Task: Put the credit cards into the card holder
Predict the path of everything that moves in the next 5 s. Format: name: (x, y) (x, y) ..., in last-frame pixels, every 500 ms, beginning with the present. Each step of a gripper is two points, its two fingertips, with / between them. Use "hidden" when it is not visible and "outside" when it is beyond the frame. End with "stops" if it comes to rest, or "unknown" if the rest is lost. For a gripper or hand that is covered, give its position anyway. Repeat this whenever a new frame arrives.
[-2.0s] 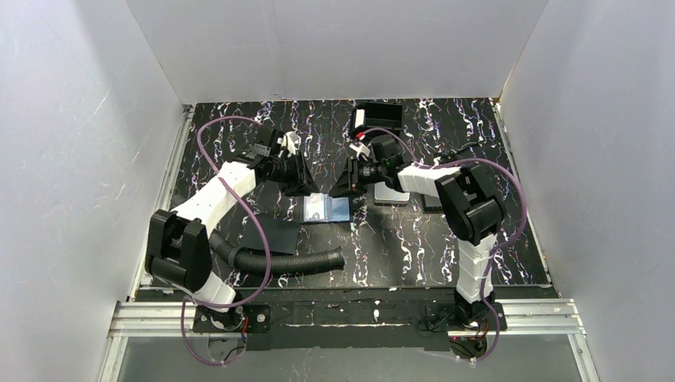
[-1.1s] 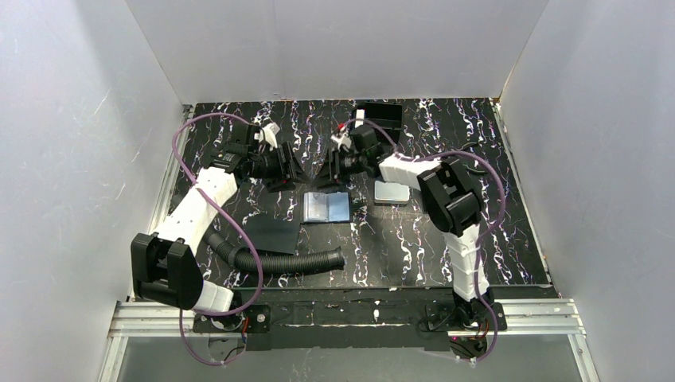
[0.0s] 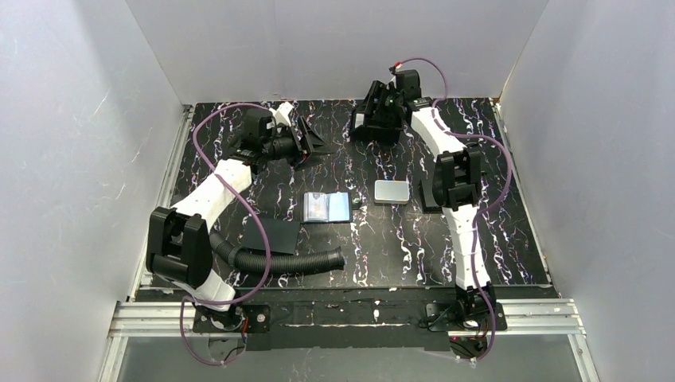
pale credit card: (362, 118) (362, 118) (361, 118) (360, 118) (359, 118) (360, 116) (361, 114) (363, 109) (369, 108) (343, 183) (338, 203)
robot's left gripper: (324, 159)/(333, 151) (323, 161)/(333, 153) (323, 161)/(333, 153) (324, 163)/(333, 155) (324, 163)/(333, 155) (324, 163)/(333, 155) (324, 163)/(333, 154) (324, 165)/(333, 157) (307, 188)/(322, 182) (295, 211)/(312, 205) (299, 212)/(310, 208)
robot's right gripper: (358, 109)/(374, 116) (357, 110)/(371, 117) (357, 112)/(366, 117) (358, 110)/(363, 113) (359, 109)/(362, 111) (363, 108)/(364, 109) (367, 107)/(367, 107) (369, 102)/(369, 102) (377, 95)/(377, 95) (344, 184)/(344, 184) (340, 190)/(340, 190)

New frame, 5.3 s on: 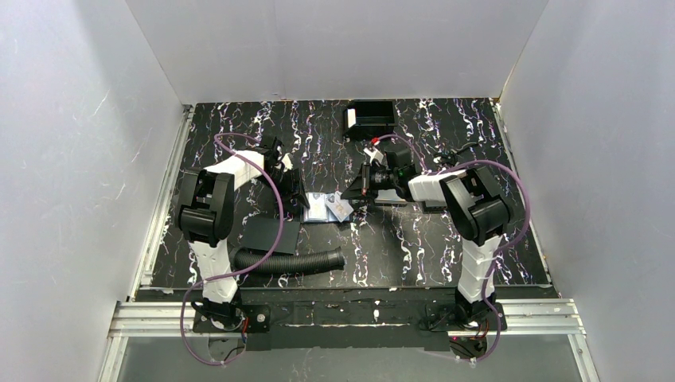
pale credit card: (339, 207) (341, 209) (342, 207) (339, 205) (338, 207) (339, 208) (336, 207) (332, 206) (331, 203) (329, 200) (327, 198)

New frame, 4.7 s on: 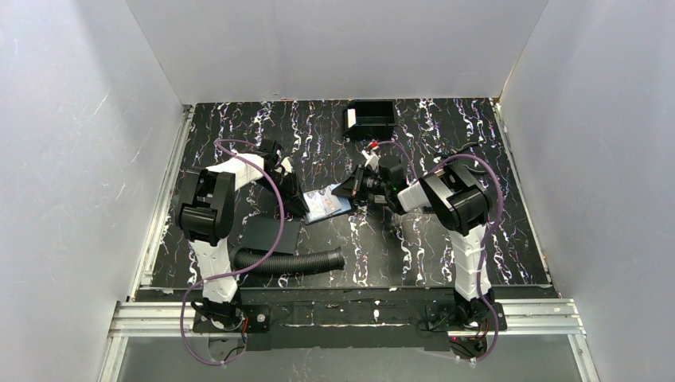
pale credit card: (328, 199) (327, 198) (325, 198) (323, 199) (321, 200) (319, 201) (314, 205) (314, 206) (317, 205) hidden hidden
robot's left gripper: (304, 214)/(308, 212) (304, 215)/(308, 213) (305, 215)/(309, 213) (305, 215)/(309, 213) (305, 215)/(308, 213) (303, 216)/(307, 214) (302, 216)/(304, 215) (301, 216)/(304, 215) (296, 210)/(306, 206) (273, 198)/(293, 192) (259, 199)/(281, 191)
robot's right gripper: (333, 192)/(333, 192) (332, 189)/(332, 189) (332, 191)/(332, 191) (326, 195)/(326, 195) (323, 194)/(323, 194) (320, 195)/(321, 195) (318, 200)/(319, 200) (316, 197)/(323, 196) (334, 206)/(352, 194) (303, 226)/(317, 202) (303, 213)/(322, 195)

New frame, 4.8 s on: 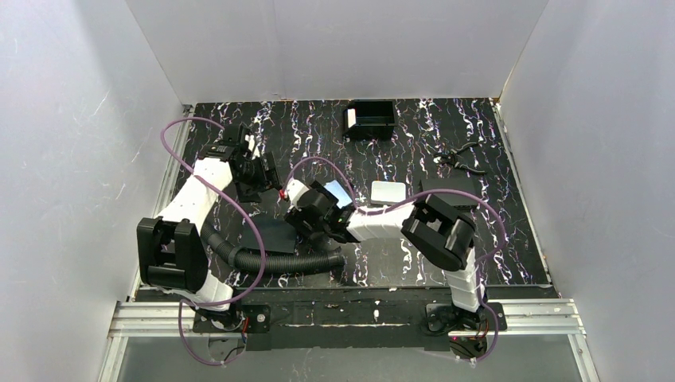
blue-lined black card holder: (329, 202) (329, 201) (328, 200) (329, 199) (331, 199) (331, 198) (331, 198) (333, 195) (339, 191) (347, 189) (355, 186)
robot's left gripper: (263, 199)/(284, 192) (257, 202)/(279, 194) (260, 204)/(281, 194) (293, 207)/(305, 195) (306, 209)/(315, 198) (307, 210)/(316, 202) (307, 210)/(319, 198) (315, 205)/(325, 194) (320, 194)/(330, 183) (332, 182)/(342, 171) (345, 177)/(355, 167)
robot's right gripper: (302, 220)/(321, 198) (307, 208)/(317, 200) (312, 199)/(314, 198) (316, 190)/(333, 186) (326, 194)/(332, 193) (329, 197)/(333, 196) (331, 196)/(334, 195) (332, 194)/(335, 194) (329, 192)/(337, 192) (344, 187)/(355, 190) (355, 182)/(367, 185)

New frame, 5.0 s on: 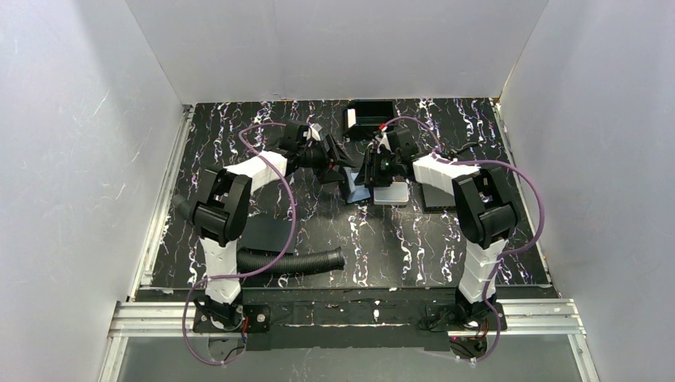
robot's left gripper: (345, 177)/(355, 167) (358, 180)/(368, 171) (355, 186)/(359, 183) (350, 192)/(354, 189) (349, 193)/(358, 188) (348, 196)/(358, 191) (347, 196)/(359, 191) (347, 197)/(360, 191) (348, 197)/(358, 193) (345, 198)/(358, 193) (338, 195)/(351, 189)
robot's right gripper: (355, 182)/(366, 185) (381, 169)/(393, 172) (371, 176)/(380, 176) (375, 173)/(379, 173) (374, 175)/(374, 175) (365, 173)/(365, 173) (365, 175)/(365, 175) (370, 176)/(370, 176) (363, 180)/(363, 180) (363, 181)/(363, 181) (358, 182)/(358, 182)

